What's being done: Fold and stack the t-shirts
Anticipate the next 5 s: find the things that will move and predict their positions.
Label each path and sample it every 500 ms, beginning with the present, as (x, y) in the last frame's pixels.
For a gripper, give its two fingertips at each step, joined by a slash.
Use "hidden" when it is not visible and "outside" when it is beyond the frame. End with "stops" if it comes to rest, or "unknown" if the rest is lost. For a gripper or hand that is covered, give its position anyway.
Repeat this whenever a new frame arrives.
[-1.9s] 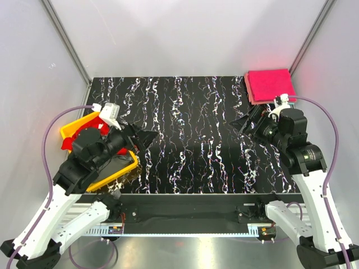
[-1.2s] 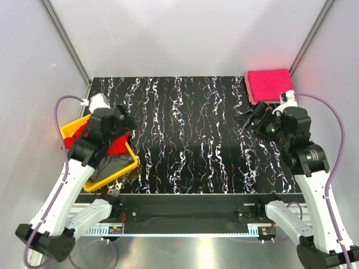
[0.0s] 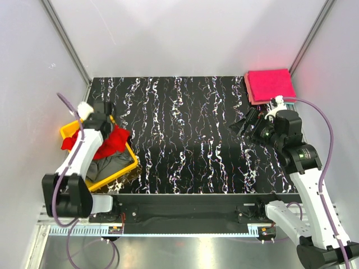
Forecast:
red t-shirt: (100, 139) (160, 133) (193, 132) (194, 136) (193, 136) (195, 134) (193, 135) (193, 136) (192, 136) (190, 136) (189, 135)
robot's left gripper: (106, 129)/(106, 129) (154, 65)/(154, 65) (167, 145)/(178, 143) (164, 128)/(176, 127) (158, 129)/(171, 127) (147, 140)/(160, 137) (143, 139)/(156, 137) (174, 118)/(187, 119) (162, 135)/(175, 134) (154, 117)/(167, 116) (124, 122)/(137, 119)
robot's right gripper: (230, 126)/(245, 132) (231, 122)/(246, 129) (229, 131)/(243, 139) (221, 140)/(232, 147) (222, 136)/(223, 137) (228, 103)/(228, 103) (223, 115)/(223, 115) (227, 134)/(238, 139) (234, 149)/(241, 153) (228, 145)/(234, 148) (224, 145)/(226, 146)

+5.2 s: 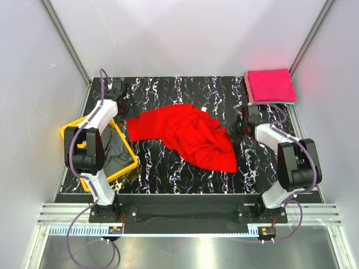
red t-shirt: (188, 135) (188, 129) (191, 121) (191, 122) (191, 122) (191, 121) (190, 120) (190, 119) (190, 117) (193, 127) (194, 131)
robot's left gripper: (124, 122)/(136, 118) (116, 113)/(129, 108) (116, 113)/(128, 111) (121, 116)/(130, 115) (125, 120)/(130, 120) (131, 119)/(131, 119) (134, 108)/(134, 108) (134, 107)/(134, 107) (123, 87)/(123, 87) (134, 114)/(134, 114) (135, 114)/(135, 114)
robot's right gripper: (226, 134)/(226, 134) (218, 74)/(218, 74) (216, 68)/(219, 69) (220, 68)/(223, 70) (221, 86)/(224, 88) (213, 140)/(220, 145) (224, 149)/(231, 156) (226, 153)/(226, 153) (255, 101)/(255, 101) (222, 102)/(223, 102) (244, 108)/(250, 113)

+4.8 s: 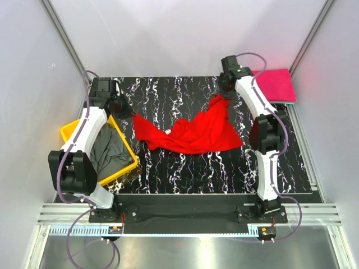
red t-shirt: (194, 132) (195, 131) (193, 129) (190, 122) (187, 116) (206, 118) (200, 150) (197, 105) (189, 82) (188, 100) (191, 133)
robot's left gripper: (135, 114)/(135, 114) (135, 117)/(135, 117) (136, 117)/(136, 117) (136, 117)/(136, 117) (132, 82)/(132, 82) (111, 74)/(111, 74) (112, 76)/(112, 76) (121, 32)/(121, 32) (97, 29)/(97, 29) (120, 115)/(120, 115) (126, 141)/(126, 141)
robot's right gripper: (217, 97)/(225, 99) (242, 134)/(248, 139) (240, 143)/(244, 148) (242, 144)/(242, 144) (258, 98)/(258, 98) (301, 101)/(301, 101) (293, 105)/(293, 105) (259, 21)/(259, 21) (289, 24)/(289, 24) (259, 129)/(259, 129) (259, 156)/(259, 156)

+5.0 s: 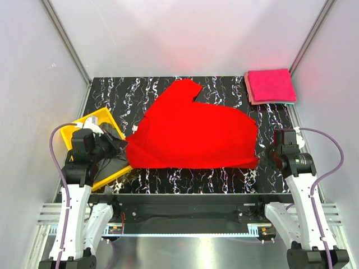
red t-shirt: (191, 133) (192, 134) (194, 125) (195, 119) (187, 119) (181, 143) (190, 147) (194, 89) (191, 74) (187, 111) (189, 134)
robot's left gripper: (127, 142)/(127, 142) (130, 144)/(130, 144) (133, 116)/(133, 116) (130, 119)/(130, 119) (128, 122)/(128, 122) (63, 103)/(63, 103) (103, 58)/(103, 58) (115, 21)/(115, 21) (103, 41)/(103, 41) (115, 116)/(115, 116) (127, 149)/(127, 149)
robot's right gripper: (260, 157)/(260, 157) (262, 165)/(262, 165) (272, 115)/(272, 115) (278, 145)/(278, 145) (277, 133)/(277, 133) (337, 133)/(337, 133) (284, 77)/(284, 77) (263, 26)/(263, 26) (279, 53)/(279, 53) (262, 131)/(262, 131) (261, 160)/(261, 160)

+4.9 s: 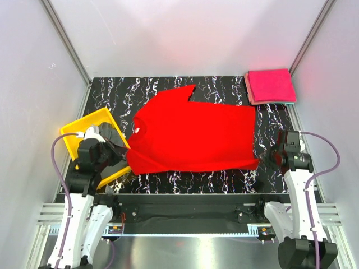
red t-shirt: (189, 134) (190, 133) (190, 132) (190, 131) (189, 130) (189, 129) (189, 129) (190, 129) (194, 130) (204, 134) (206, 135)
robot's left gripper: (126, 149)/(126, 149) (129, 143)/(129, 143) (130, 128)/(130, 128) (129, 125)/(129, 125) (129, 123)/(129, 123) (130, 119)/(130, 119) (127, 120)/(134, 116) (138, 103)/(148, 99) (138, 118)/(149, 115) (133, 119)/(145, 117) (112, 117)/(119, 108)
robot's right gripper: (260, 159)/(260, 159) (261, 158)/(261, 158) (259, 153)/(259, 153) (255, 148)/(255, 148) (253, 147)/(253, 147) (254, 143)/(254, 143) (253, 131)/(257, 136) (246, 152)/(249, 156) (254, 155)/(257, 159) (275, 155)/(277, 160) (195, 127)/(202, 127)

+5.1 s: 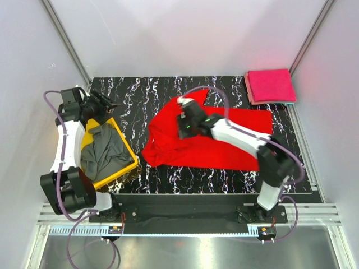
robot's left gripper: (113, 114)/(119, 104) (118, 119)/(123, 110) (115, 121)/(121, 112) (112, 121)/(119, 112) (110, 122)/(117, 114) (113, 127)/(122, 120) (135, 138)/(141, 136) (135, 140)/(142, 138) (136, 141)/(143, 139) (145, 149)/(151, 148) (150, 153)/(157, 153)
robot's right gripper: (179, 135)/(185, 134) (155, 138)/(161, 134) (156, 138)/(161, 134) (158, 136)/(158, 136) (159, 132)/(159, 132) (173, 118)/(173, 118) (179, 116)/(180, 115) (170, 129)/(174, 127) (172, 120)/(172, 120) (179, 120)/(179, 120) (185, 118)/(185, 118)

